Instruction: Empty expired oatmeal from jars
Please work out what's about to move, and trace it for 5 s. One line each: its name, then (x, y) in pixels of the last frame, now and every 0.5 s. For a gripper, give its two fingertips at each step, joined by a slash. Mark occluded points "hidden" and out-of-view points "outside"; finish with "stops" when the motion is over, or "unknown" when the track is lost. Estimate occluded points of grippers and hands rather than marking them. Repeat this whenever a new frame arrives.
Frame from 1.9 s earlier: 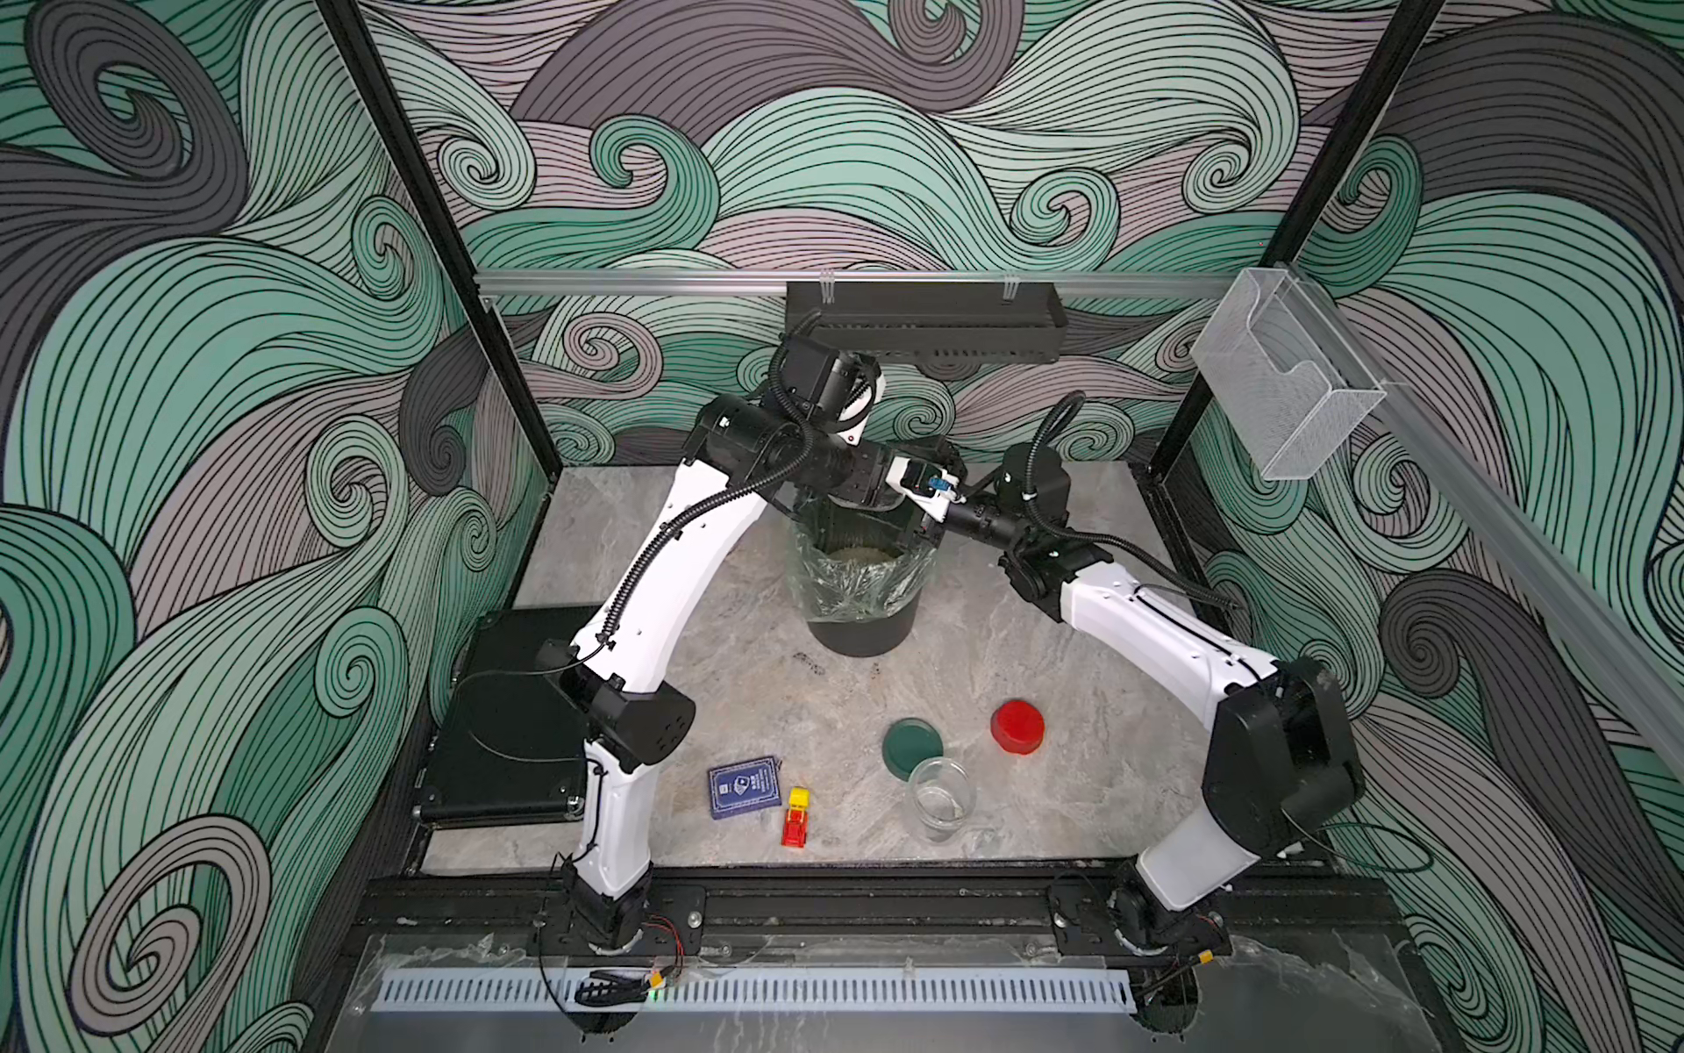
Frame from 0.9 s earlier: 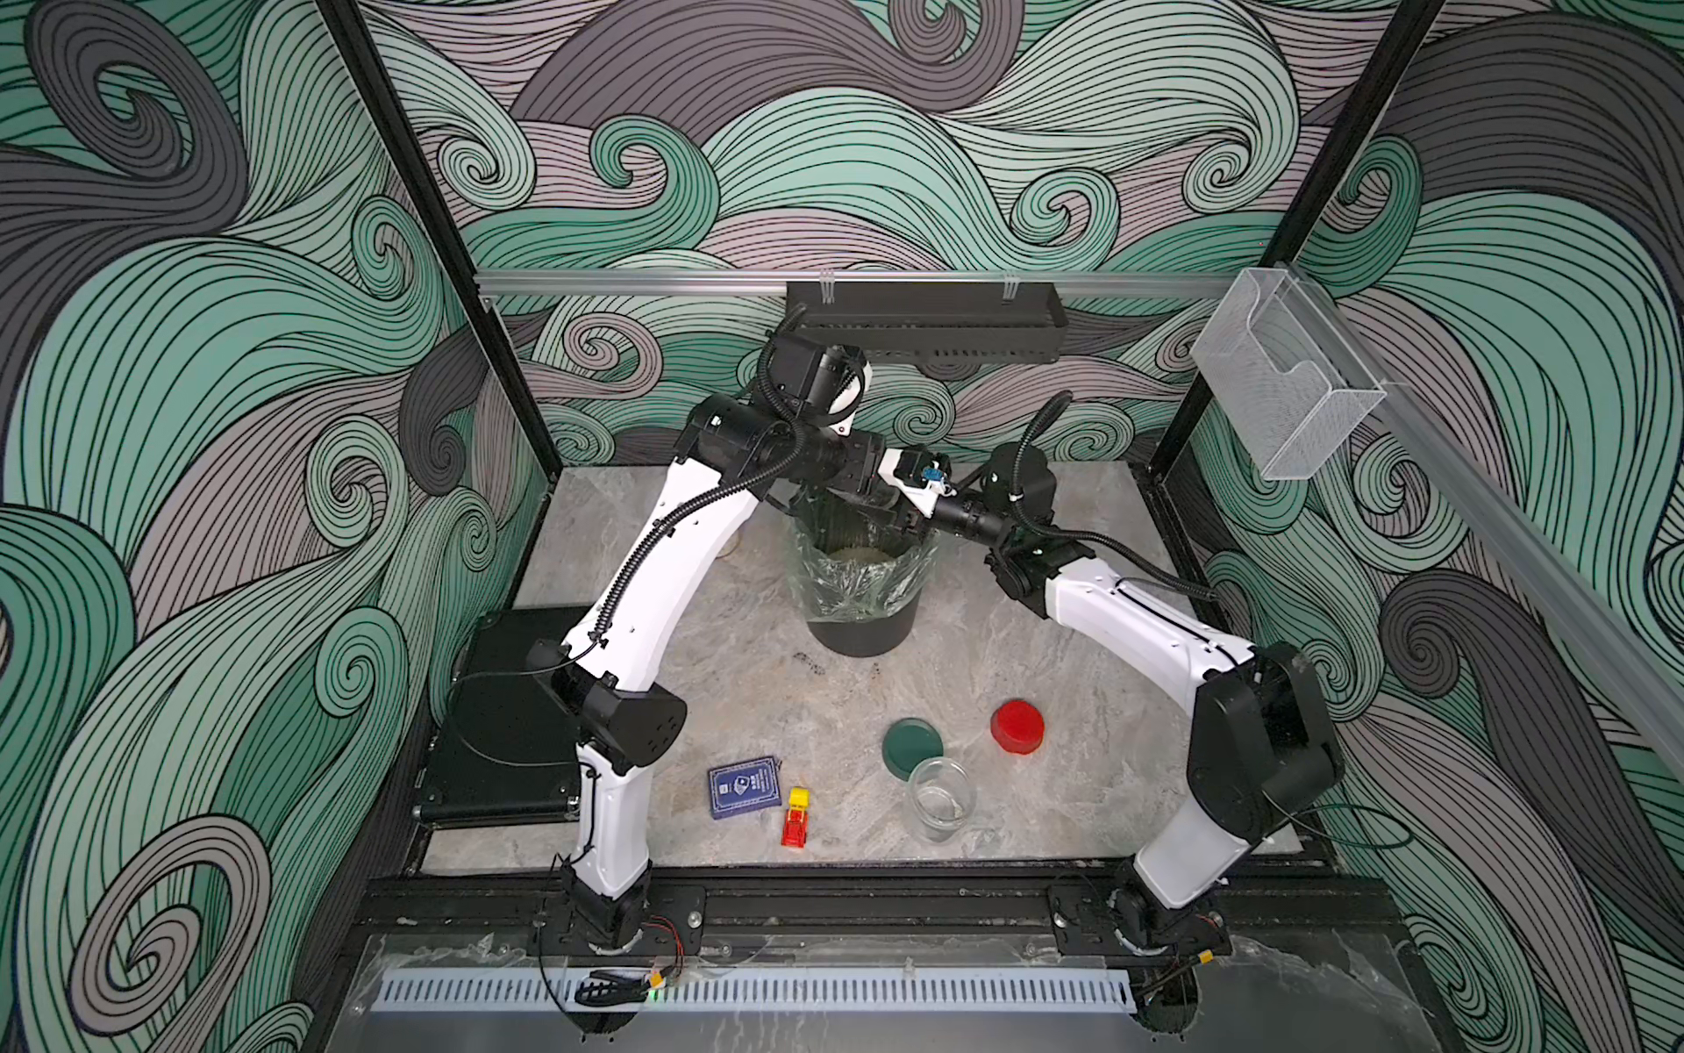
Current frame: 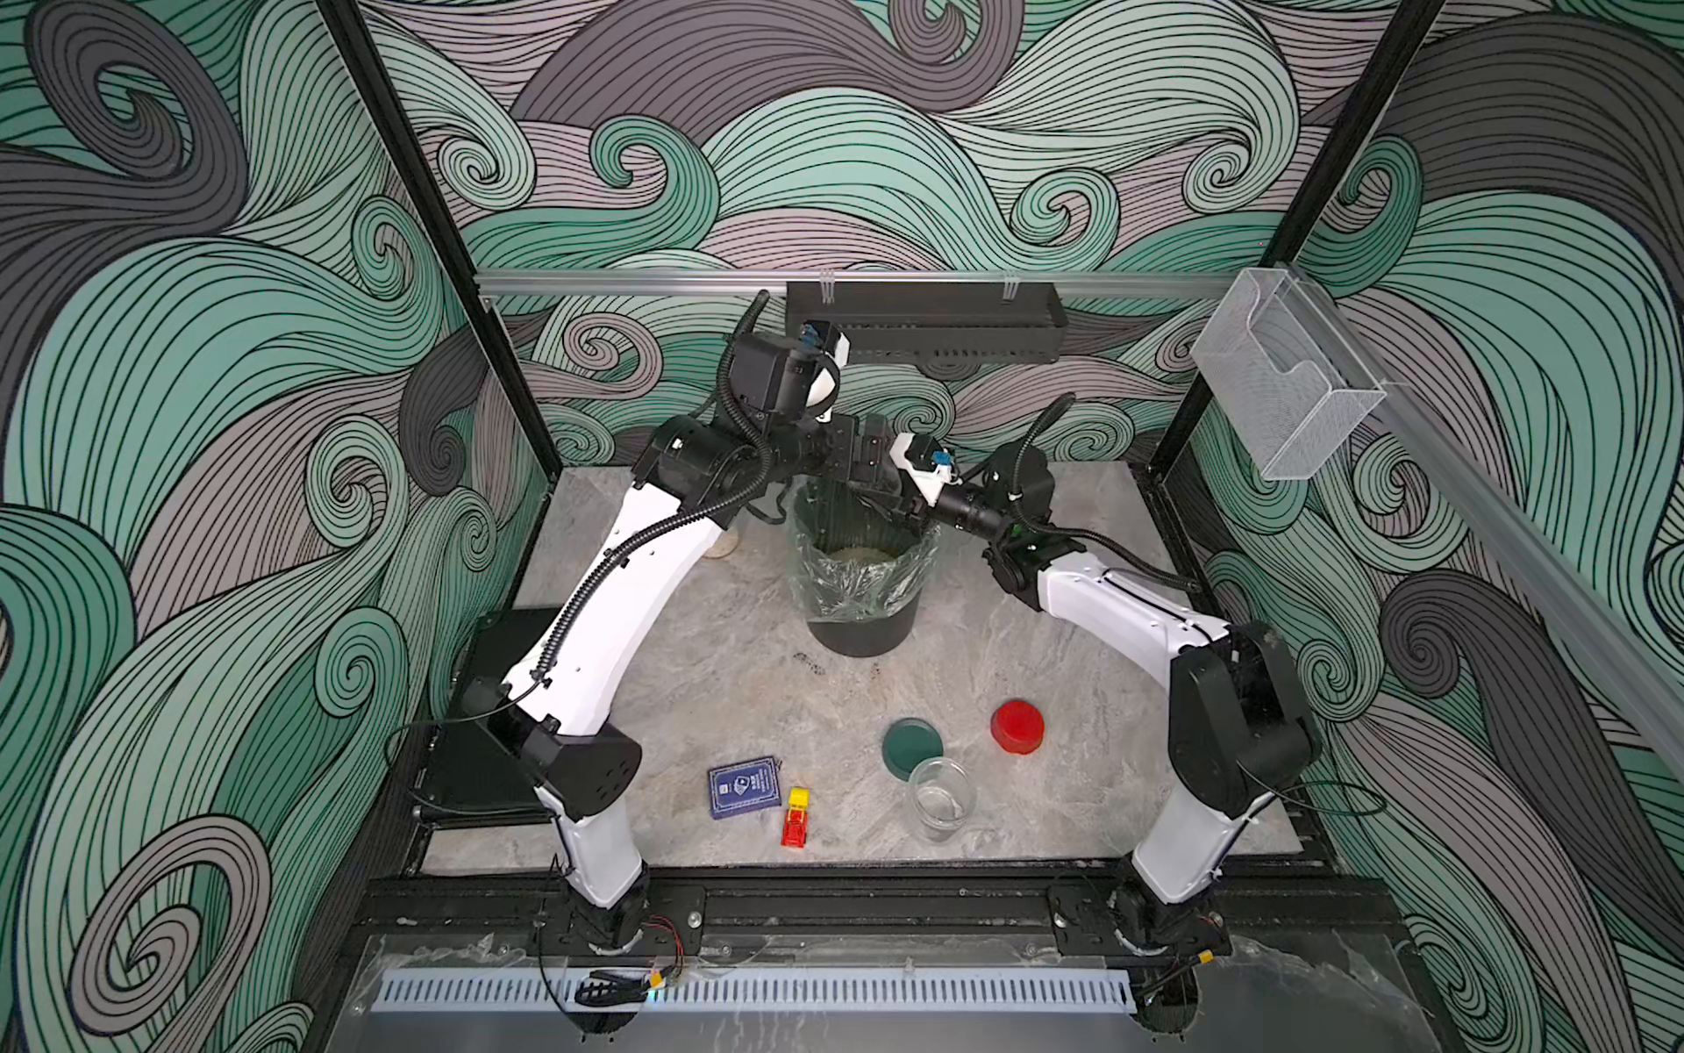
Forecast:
clear empty jar: (863, 469) (868, 453) (888, 448) (886, 449) (850, 487) (851, 486) (852, 484) (842, 495) stops
robot's left gripper: (817, 428)/(892, 440) (786, 459)/(863, 472) (776, 485)/(851, 501) stops
robot's right gripper: (854, 487)/(875, 447) (858, 462)/(884, 436) (868, 440)/(893, 439) (868, 431)/(902, 422) (850, 491)/(883, 472) (838, 474)/(873, 451) (839, 484)/(873, 460) (831, 503)/(863, 478) stops

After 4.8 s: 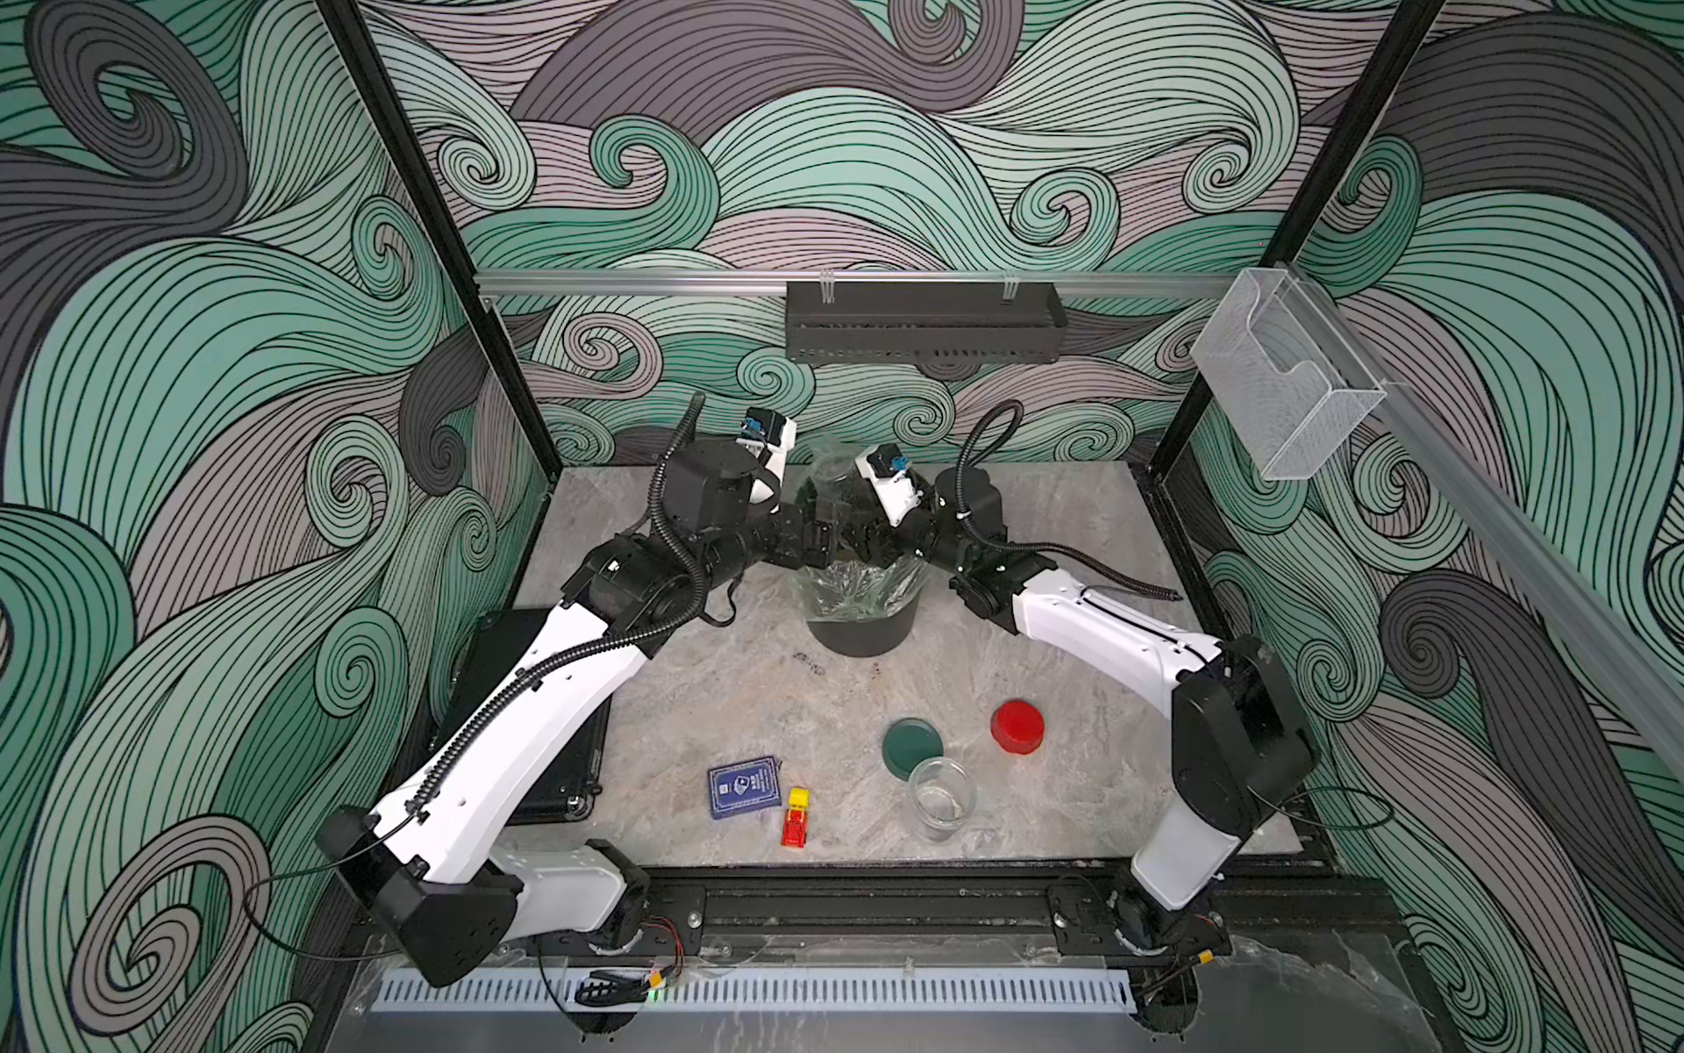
clear empty jar: (839, 503) (839, 503) (839, 503) (839, 503) (839, 505) (839, 503) (839, 499) (839, 496) (839, 499) (841, 509) (863, 469)
robot's left gripper: (772, 495)/(846, 511) (773, 495)/(847, 511) (773, 495)/(847, 512) (773, 494)/(847, 515) (774, 493)/(847, 518) (800, 496)/(863, 533) (799, 464)/(863, 500) (815, 445)/(873, 472) (824, 457)/(862, 471) (801, 466)/(840, 462) (823, 438)/(831, 406)
robot's right gripper: (831, 515)/(860, 488) (831, 515)/(861, 489) (831, 515)/(860, 489) (832, 517)/(861, 489) (832, 519)/(861, 491) (838, 526)/(863, 492) (843, 500)/(866, 459) (837, 518)/(857, 472) (826, 530)/(845, 484) (828, 529)/(871, 476) (935, 505)/(962, 513)

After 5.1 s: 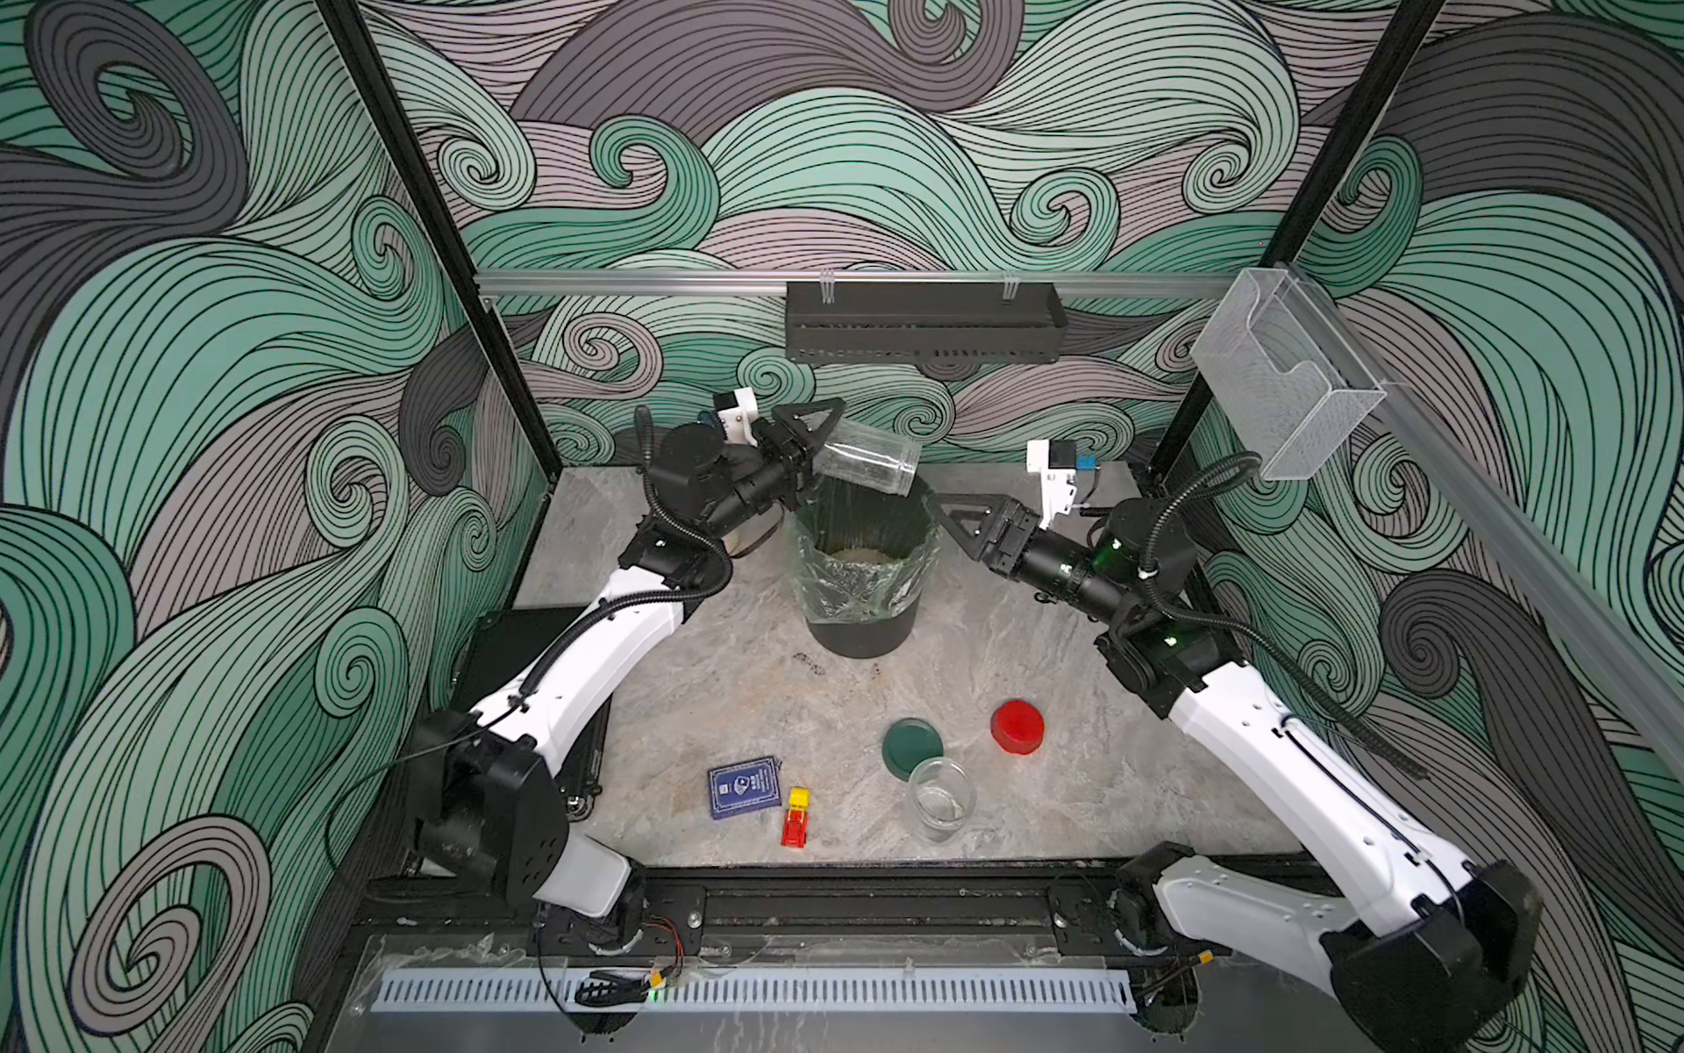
clear empty jar: (868, 458) (874, 458) (873, 461) (882, 485) (948, 607) (1014, 728) (1020, 756) stops
robot's left gripper: (841, 441)/(844, 407) (863, 445)/(860, 408) (865, 448)/(861, 411) (859, 452)/(858, 414) (775, 501)/(815, 476) (757, 563)/(812, 547) (752, 576)/(806, 560) (750, 584)/(804, 568) (750, 590)/(804, 574) (779, 584)/(827, 565) (826, 565)/(873, 542)
robot's right gripper: (929, 500)/(948, 516) (901, 462)/(912, 489) (886, 450)/(897, 470) (884, 448)/(893, 462) (987, 543)/(1015, 544) (1039, 734)/(1084, 729) (1007, 766)/(1052, 755) (996, 762)/(1045, 749) (987, 760)/(1048, 741) (961, 663)/(1027, 632) (941, 628)/(1003, 596)

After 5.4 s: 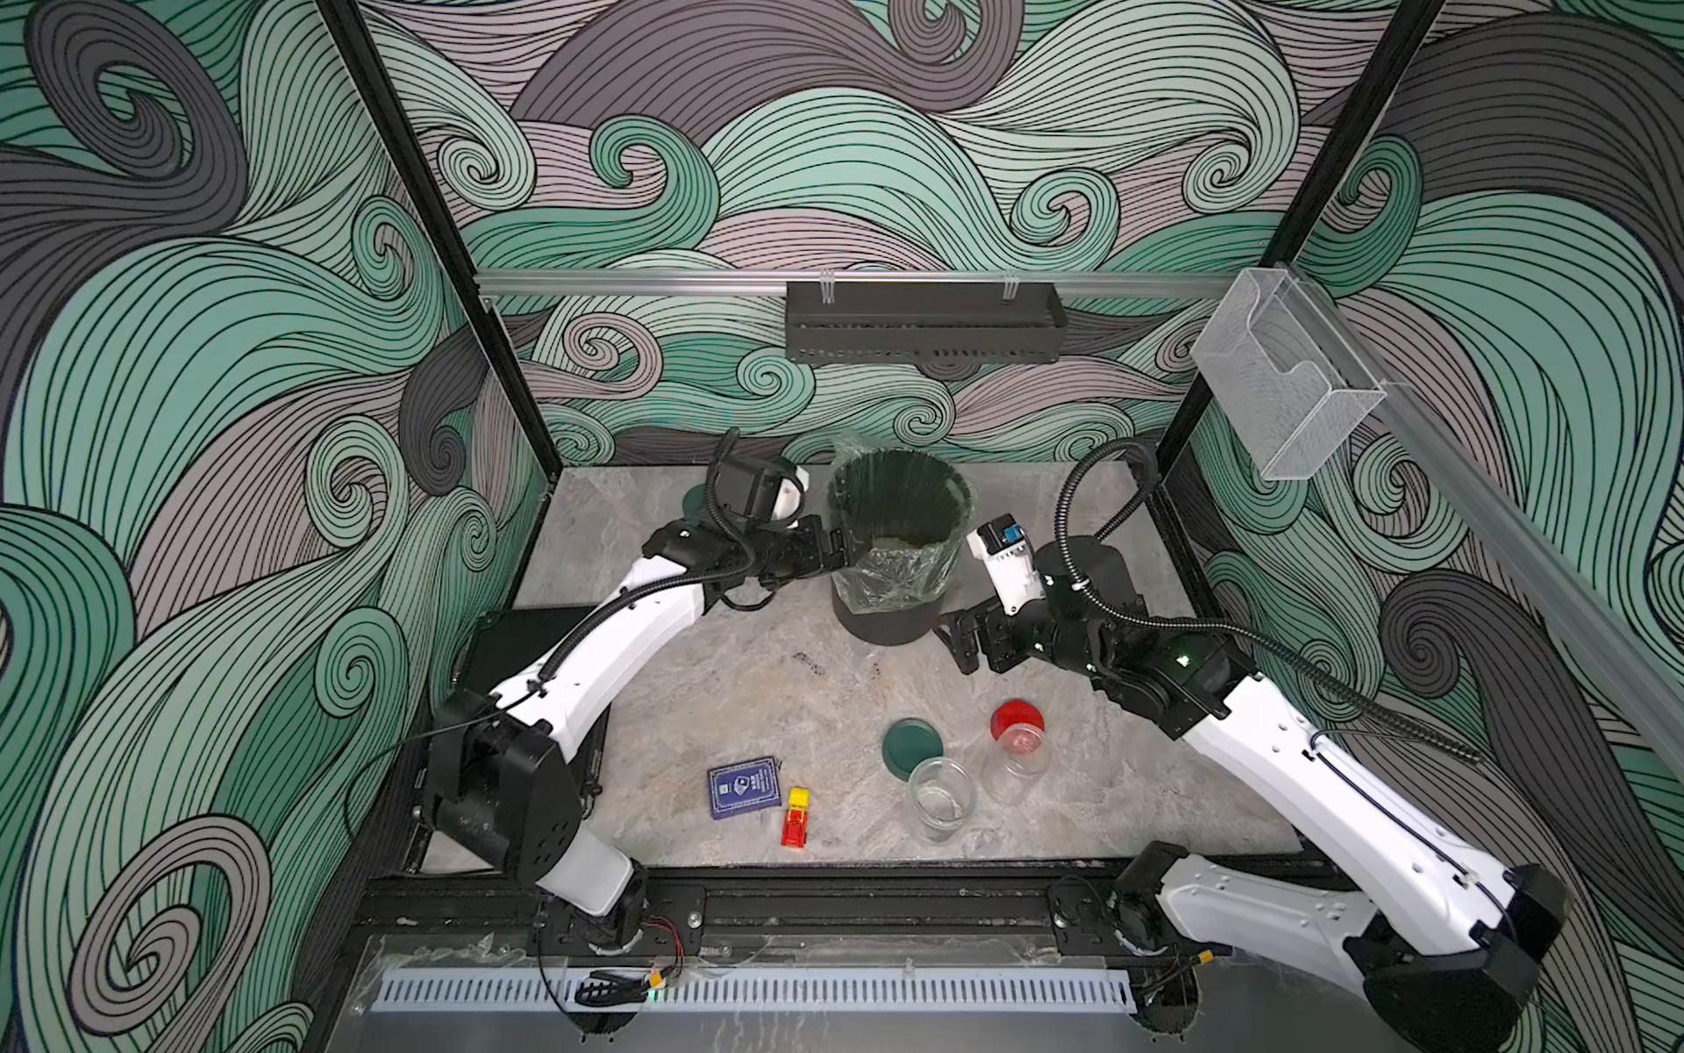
jar of oatmeal: hidden (710, 526) (710, 526) (710, 526) (710, 526) (713, 533) (734, 595) (761, 633) (778, 655) (795, 677) (797, 670)
green jar lid: (708, 505) (708, 505) (708, 505) (708, 505) (708, 505) (708, 514) (731, 577) (757, 615) (774, 638) (792, 661) (794, 652)
robot's left gripper: (811, 562)/(867, 544) (698, 491)/(763, 480) (665, 495)/(725, 487) (677, 500)/(735, 490) (683, 516)/(740, 506) (689, 521)/(737, 511) (699, 596)/(753, 581) (738, 637)/(794, 629) (755, 652)/(812, 648) (763, 657)/(825, 652) (733, 620)/(799, 609)
robot's right gripper: (931, 624)/(993, 591) (878, 607)/(937, 562) (864, 608)/(923, 566) (861, 610)/(919, 570) (857, 615)/(914, 574) (857, 620)/(914, 579) (847, 658)/(900, 614) (810, 639)/(865, 604) (834, 602)/(891, 575) (834, 625)/(885, 593) (835, 654)/(882, 621)

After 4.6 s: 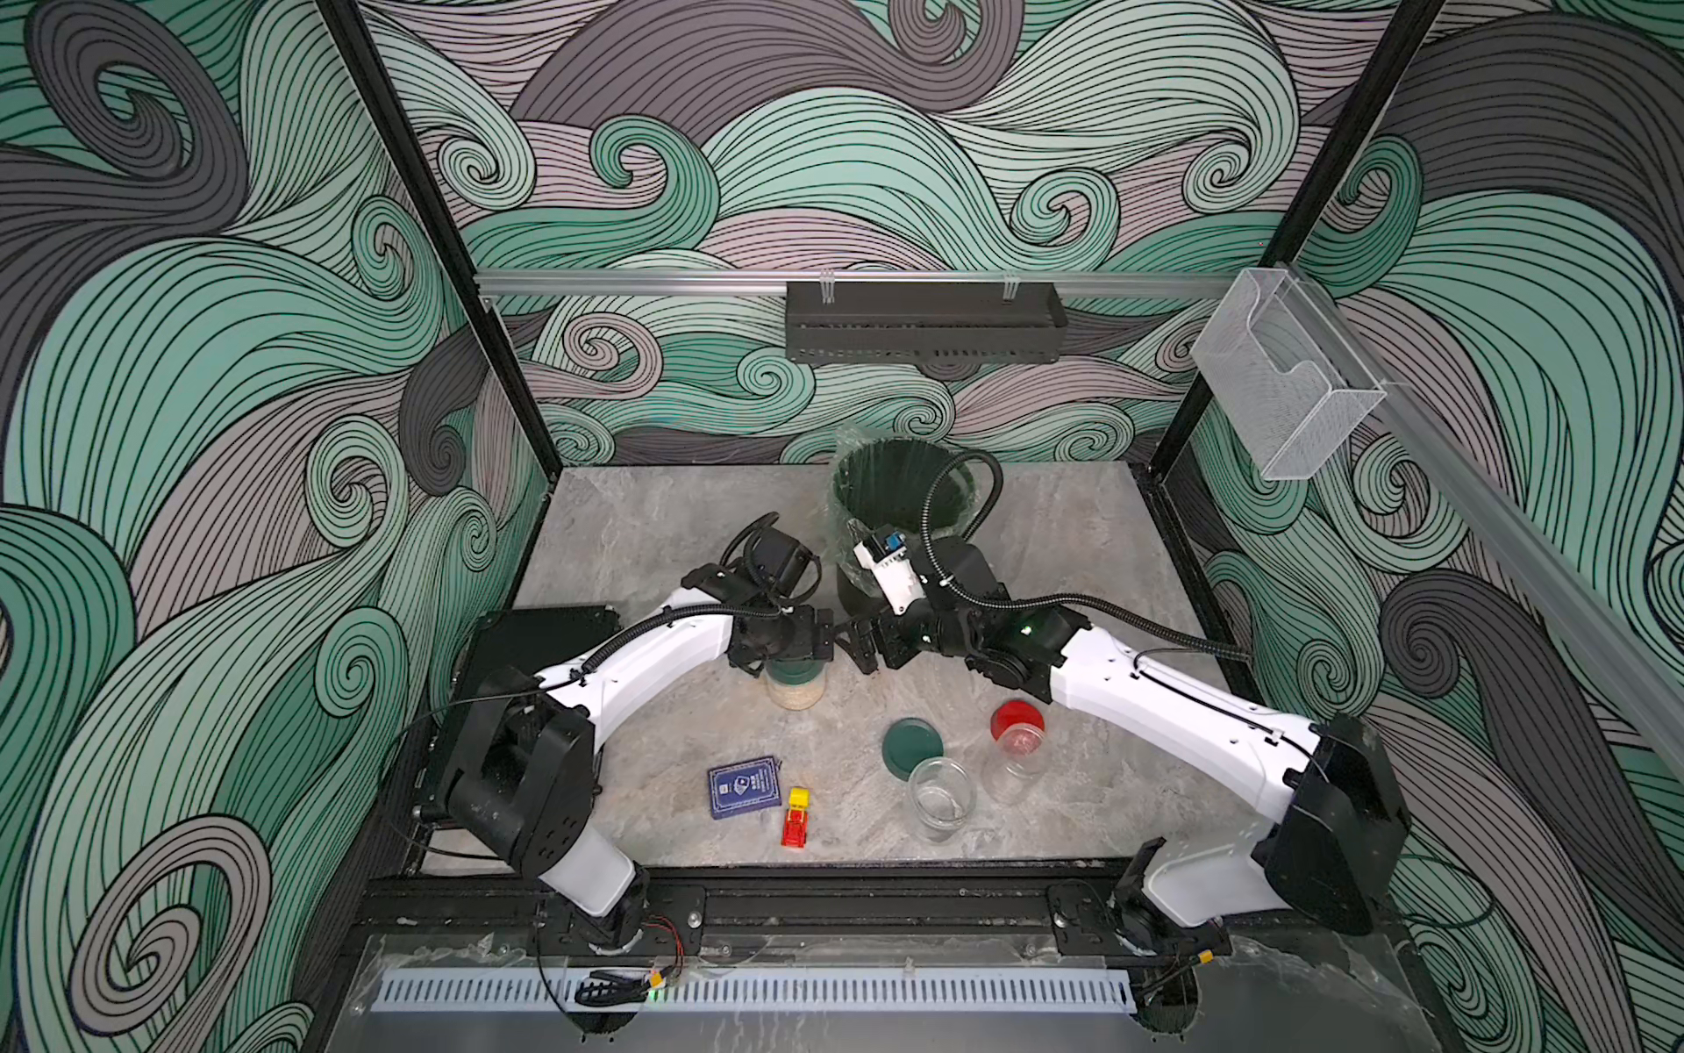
jar of oatmeal: (795, 677) (797, 669) (797, 669) (801, 669) (807, 669) (843, 666) (885, 662) (886, 668) (871, 677) stops
green jar lid: (792, 661) (795, 650) (795, 650) (795, 650) (801, 650) (851, 643) (902, 634) (907, 634) (892, 640) stops
robot's left gripper: (766, 653)/(830, 648) (704, 604)/(771, 588) (683, 622)/(751, 605) (680, 621)/(747, 604) (679, 619)/(746, 603) (717, 588)/(785, 605) (819, 644)/(873, 696) (852, 638)/(896, 709) (853, 630)/(898, 703) (853, 634)/(891, 699) (845, 636)/(883, 701)
robot's right gripper: (832, 634)/(882, 601) (825, 655)/(874, 620) (781, 679)/(832, 633) (772, 680)/(821, 634) (771, 676)/(813, 638) (820, 640)/(870, 609) (890, 652)/(935, 634) (885, 656)/(924, 642) (865, 661)/(900, 647) (856, 661)/(894, 645) (871, 662)/(909, 648)

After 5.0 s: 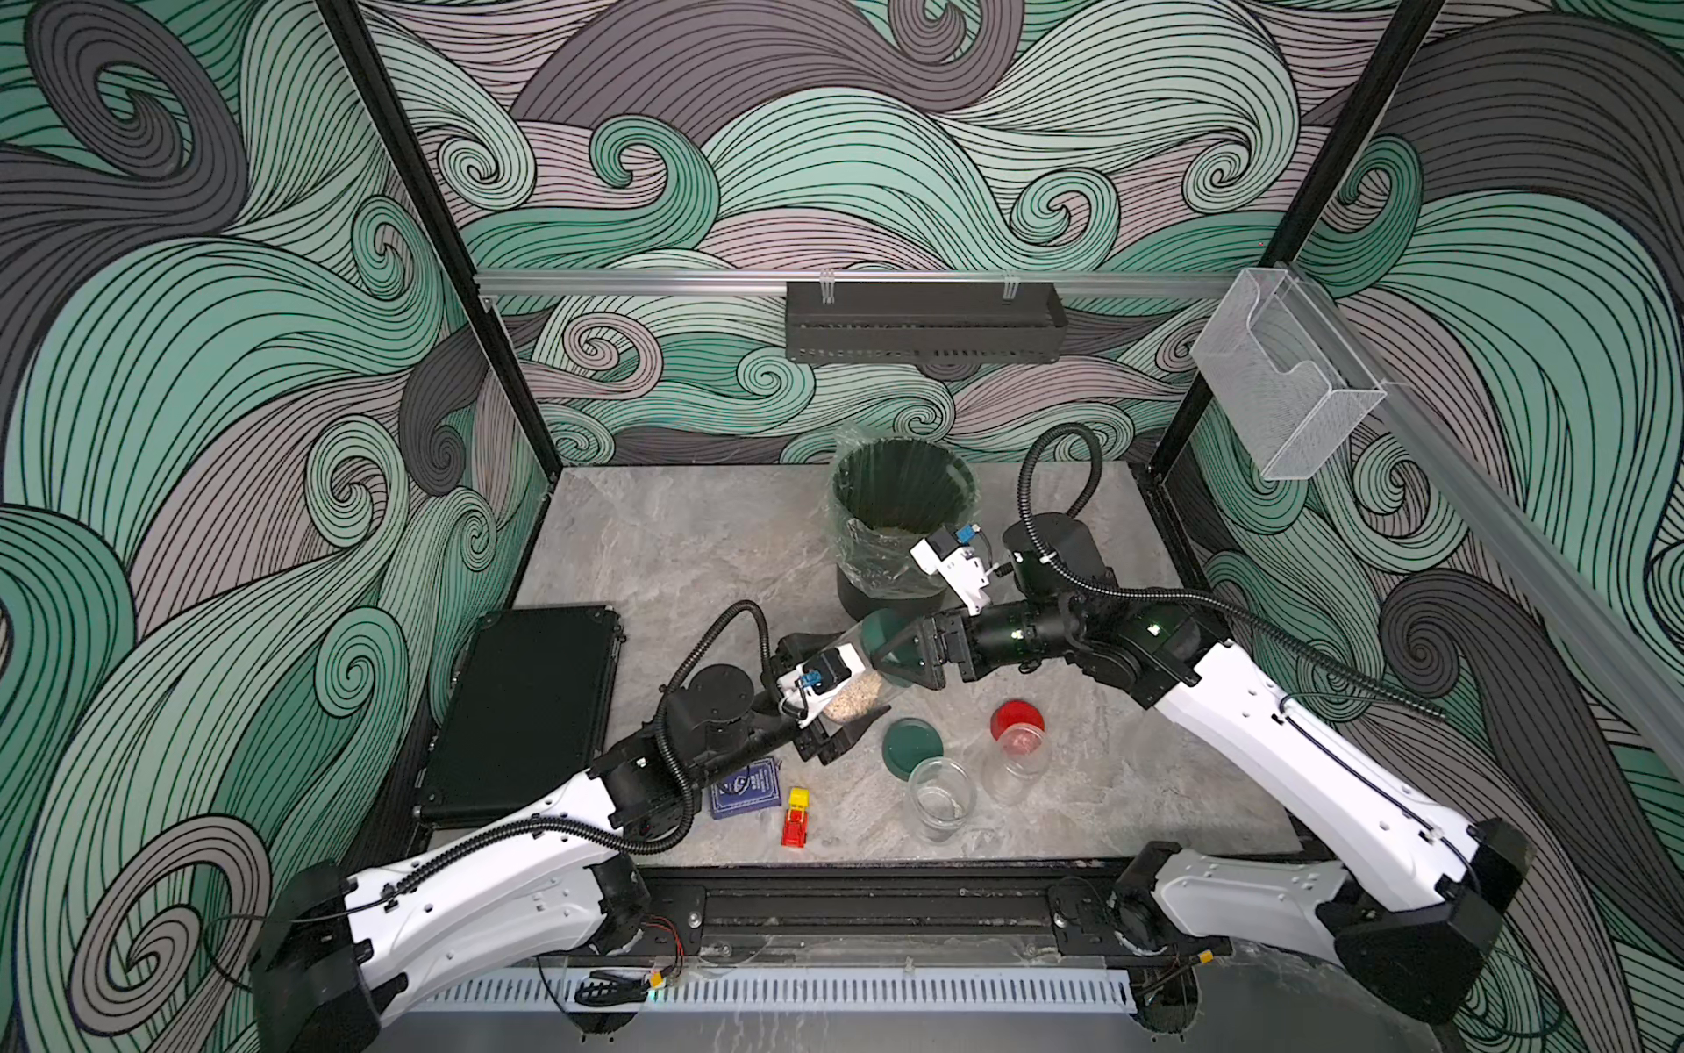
jar of oatmeal: (860, 677) (856, 672) (864, 680) (859, 680) (858, 679) (858, 679) (856, 679) (854, 680) (856, 681) (853, 680) (824, 690)
green jar lid: (887, 640) (882, 635) (890, 645) (886, 648) (881, 648) (882, 648) (882, 647) (881, 646) (886, 649) (888, 633) (887, 605)
robot's left gripper: (845, 636)/(883, 701) (843, 633)/(883, 698) (860, 643)/(896, 712) (851, 640)/(889, 709) (849, 638)/(887, 708) (850, 641)/(887, 710) (850, 642)/(887, 711) (849, 644)/(886, 714) (852, 646)/(888, 718) (848, 641)/(886, 711) (798, 643)/(845, 703)
robot's right gripper: (871, 662)/(909, 648) (872, 657)/(902, 635) (881, 687)/(885, 615) (885, 618)/(916, 580) (886, 665)/(925, 631) (860, 676)/(901, 641) (859, 666)/(895, 634) (872, 697)/(870, 627) (893, 700)/(870, 622) (892, 680)/(874, 599) (868, 631)/(891, 578)

